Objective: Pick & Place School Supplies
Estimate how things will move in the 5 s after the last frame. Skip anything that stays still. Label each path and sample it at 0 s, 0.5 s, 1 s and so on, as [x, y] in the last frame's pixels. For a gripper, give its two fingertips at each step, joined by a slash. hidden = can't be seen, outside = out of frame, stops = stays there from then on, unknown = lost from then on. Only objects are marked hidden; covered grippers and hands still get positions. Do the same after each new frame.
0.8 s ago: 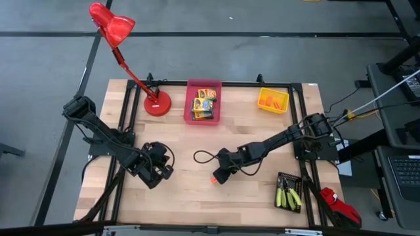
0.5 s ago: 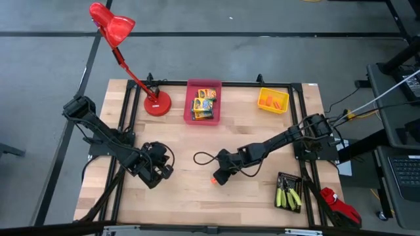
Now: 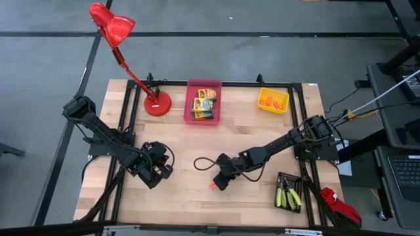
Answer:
orange eraser: [213, 185] [211, 156] hidden hidden [266, 101] [268, 102] hidden [268, 102] stops
robot's left gripper: [169, 157]/[169, 157] [169, 156]/[169, 156] [169, 156]/[169, 156] [170, 155]/[170, 155] [171, 152]/[171, 153] [181, 148]/[181, 148] [197, 130]/[197, 130] [184, 131]/[184, 131] [171, 133]/[171, 133] [164, 124]/[164, 124] [163, 125]/[164, 125]
robot's right gripper: [218, 179]/[218, 179] [215, 154]/[215, 154] [251, 105]/[251, 105] [269, 96]/[269, 96] [266, 97]/[270, 96] [261, 86]/[267, 83] [264, 94]/[267, 91] [279, 91]/[281, 89] [280, 91]/[282, 88] [280, 90]/[282, 87] [267, 103]/[268, 98]

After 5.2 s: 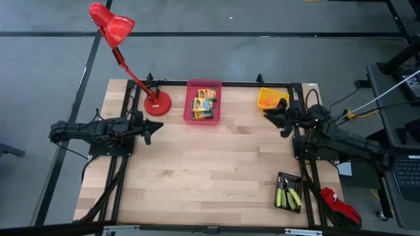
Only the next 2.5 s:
robot's right gripper: [264, 113]/[264, 108] [268, 137]/[265, 132] [266, 143]/[264, 138] [268, 147]/[265, 142] stops

